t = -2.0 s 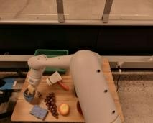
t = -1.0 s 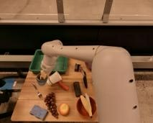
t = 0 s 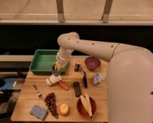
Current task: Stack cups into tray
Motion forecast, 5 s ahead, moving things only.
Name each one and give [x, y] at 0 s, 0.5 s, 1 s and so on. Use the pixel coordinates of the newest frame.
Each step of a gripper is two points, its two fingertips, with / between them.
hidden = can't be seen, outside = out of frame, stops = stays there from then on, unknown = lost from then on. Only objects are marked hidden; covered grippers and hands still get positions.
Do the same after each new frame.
small blue cup: [56, 70] [58, 72] [61, 72] [62, 73] [61, 73] [55, 74] [44, 75] [40, 74] [39, 75] [33, 75] [31, 74]
white paper cup: [54, 78] [54, 78] [54, 78] [54, 78] [53, 79] [48, 80] [38, 79] [38, 79] [38, 79] [34, 78] [33, 78]
robot's right gripper: [61, 69]/[61, 68] [62, 71]/[63, 70] [66, 71]/[67, 70] [66, 71]/[67, 71] [65, 72]/[66, 71] [60, 73]/[60, 72] [47, 72]/[48, 72] [44, 71]/[44, 71] [44, 73]/[45, 73] [36, 72]/[37, 71] [34, 72]/[34, 72]

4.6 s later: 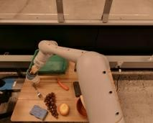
small blue cup: [31, 74] [31, 74] [30, 74] [30, 75] [31, 76] [31, 76] [31, 77] [31, 77] [33, 78] [35, 75] [37, 71]
white paper cup: [33, 78] [32, 78] [31, 78] [31, 78] [31, 78] [32, 78] [32, 78] [32, 78] [33, 78] [35, 76] [37, 72]
robot's right gripper: [35, 72]/[36, 71] [34, 72]/[34, 71] [31, 74]/[37, 68] [29, 76]/[37, 67] [28, 76]/[37, 67] [29, 76]/[38, 66] [33, 76]/[41, 67] [34, 76]/[41, 69] [36, 73]/[37, 72] [36, 72]/[37, 71] [36, 68]/[37, 68]

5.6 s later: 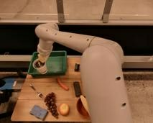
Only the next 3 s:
small blue cup: [40, 66] [49, 62] [53, 63] [54, 65] stops
white paper cup: [40, 66] [49, 62] [53, 64] [54, 66] stops
robot's right gripper: [44, 61]/[45, 61] [53, 56]/[54, 56] [57, 61]/[58, 60] [57, 65]/[61, 62] [53, 65]/[63, 60] [52, 65]/[62, 59] [51, 61]/[62, 55]

